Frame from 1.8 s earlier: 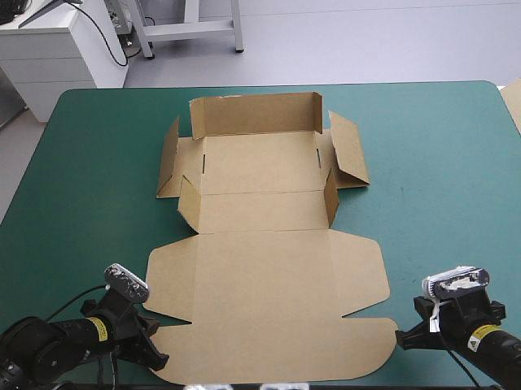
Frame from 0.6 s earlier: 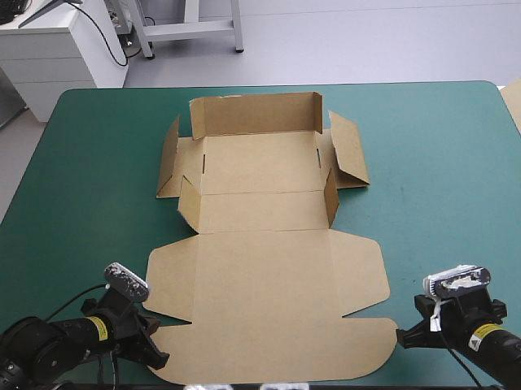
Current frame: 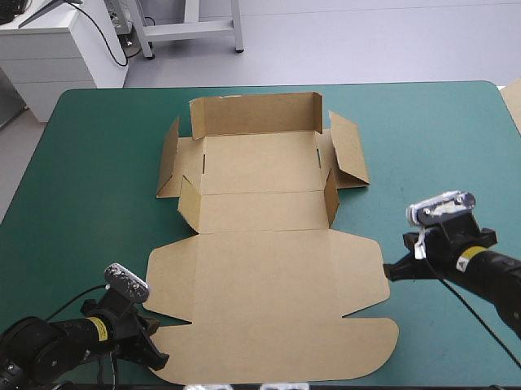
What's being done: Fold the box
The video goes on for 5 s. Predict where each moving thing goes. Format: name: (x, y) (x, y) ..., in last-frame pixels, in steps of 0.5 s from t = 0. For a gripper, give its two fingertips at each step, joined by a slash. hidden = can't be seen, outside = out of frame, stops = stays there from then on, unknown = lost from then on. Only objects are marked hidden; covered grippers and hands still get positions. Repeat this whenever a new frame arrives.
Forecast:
brown cardboard box: (267, 242) (267, 242) (267, 242) (267, 242) (270, 245) (290, 237) (277, 247) (241, 261) (227, 270) (248, 272) (264, 272)
right gripper: (384, 269)/(404, 237) (354, 205)/(373, 181) (324, 175)/(344, 160) (311, 178)/(331, 181) (311, 181)/(331, 191) (321, 172)/(331, 170) (310, 181)/(314, 173) (262, 199)/(266, 190) (243, 214)/(246, 205) (263, 217)/(264, 206) (276, 214)/(277, 200)

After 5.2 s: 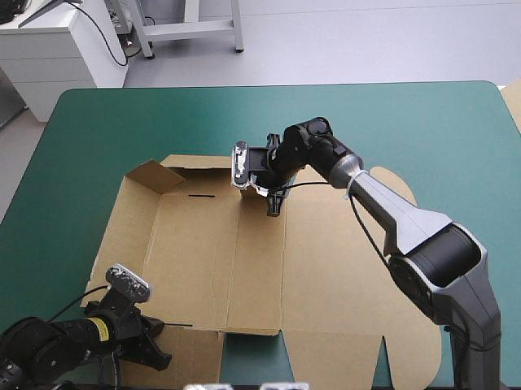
left gripper: (171, 357)/(164, 324) (171, 357)/(164, 324) (172, 355)/(164, 322) (172, 353)/(165, 318) (165, 319)/(162, 273) (192, 271)/(181, 239) (155, 251)/(145, 233) (85, 236)/(80, 230) (80, 244)/(70, 255) (99, 248)/(82, 257) (108, 247)/(89, 257)
right gripper: (273, 214)/(274, 199) (268, 210)/(276, 175) (290, 182)/(308, 145) (351, 153)/(357, 136) (381, 238)/(386, 212) (393, 277)/(398, 240) (399, 283)/(410, 247) (398, 281)/(411, 246) (396, 287)/(408, 256) stops

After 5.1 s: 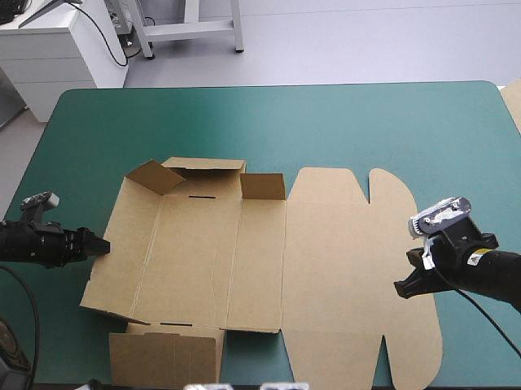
brown cardboard box: (262, 272) (262, 272) (262, 272) (263, 272) (278, 266) (305, 261) (316, 251) (331, 263) (337, 267) (310, 269) (278, 275)
left gripper: (109, 247)/(90, 258) (118, 257)/(96, 265) (126, 269)/(105, 268) (124, 274)/(116, 271) (140, 265)/(135, 261) (173, 244)/(170, 240) (211, 198)/(207, 193) (245, 205)/(243, 199) (241, 218)/(240, 212) (224, 228)/(225, 222) (217, 233)/(218, 227)
right gripper: (395, 286)/(407, 255) (395, 284)/(407, 253) (395, 284)/(407, 253) (395, 284)/(407, 253) (395, 286)/(407, 255) (394, 284)/(406, 253) (393, 282)/(405, 250) (395, 272)/(408, 237) (399, 254)/(414, 217) (401, 244)/(416, 207) (399, 234)/(416, 201)

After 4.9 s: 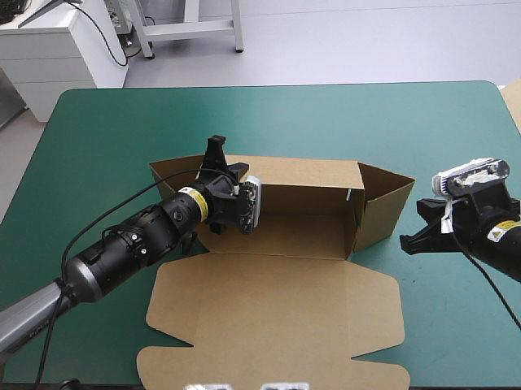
brown cardboard box: (278, 275) (278, 276) (265, 274) (265, 274) (265, 273) (264, 273) (262, 274) stops
left gripper: (217, 231)/(218, 225) (216, 240)/(216, 234) (205, 237)/(205, 231) stops
right gripper: (401, 240)/(418, 205) (395, 217)/(411, 190) (377, 180)/(388, 162) (367, 153)/(377, 142) (359, 150)/(369, 151) (354, 163)/(362, 166) (353, 202)/(353, 190) (340, 227)/(339, 200) (337, 242)/(335, 210) (336, 247)/(329, 216) (329, 244)/(319, 216)

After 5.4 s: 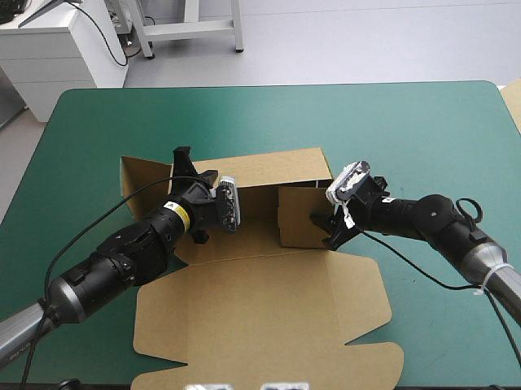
brown cardboard box: (257, 273) (254, 272) (254, 272) (264, 271) (277, 272) (283, 272) (284, 271) (285, 271) (293, 266) (310, 263) (321, 262)
left gripper: (202, 241)/(202, 236) (198, 248)/(198, 242) (198, 252)/(198, 245) (206, 258)/(199, 237) (230, 280)/(227, 228) (238, 268)/(227, 211) (200, 217)/(173, 176) (131, 182)/(100, 150) (126, 186)/(96, 154) stops
right gripper: (324, 243)/(311, 216) (317, 236)/(309, 208) (313, 232)/(311, 202) (312, 224)/(317, 207) (313, 220)/(320, 212) (313, 220)/(320, 213) (313, 219)/(321, 213) (313, 218)/(321, 212) (323, 210)/(330, 205) (345, 196)/(352, 192) (352, 180)/(360, 178)

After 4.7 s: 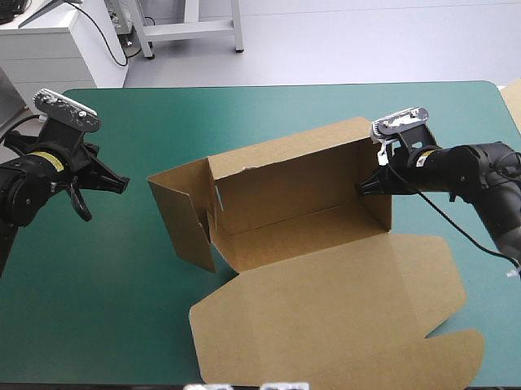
brown cardboard box: (319, 262) (323, 263) (323, 245) (322, 235) (320, 231) (320, 230) (322, 229) (326, 228) (335, 225) (353, 205) (366, 195)
left gripper: (129, 182)/(99, 150) (124, 184)/(94, 153) (126, 185)/(96, 154) (128, 185)/(98, 154) (128, 185)/(99, 154) (128, 187)/(99, 156) (128, 188)/(99, 156) (128, 188)/(99, 157) (130, 189)/(103, 159) (144, 179)/(118, 156) (161, 165)/(139, 151)
right gripper: (357, 188)/(363, 186) (349, 173)/(358, 171) (340, 146)/(352, 146) (342, 120)/(359, 128) (343, 125)/(360, 133) (336, 144)/(350, 151) (334, 137)/(349, 142) (334, 135)/(349, 139) (344, 121)/(359, 126) (391, 98)/(404, 98) (438, 90)/(449, 86)

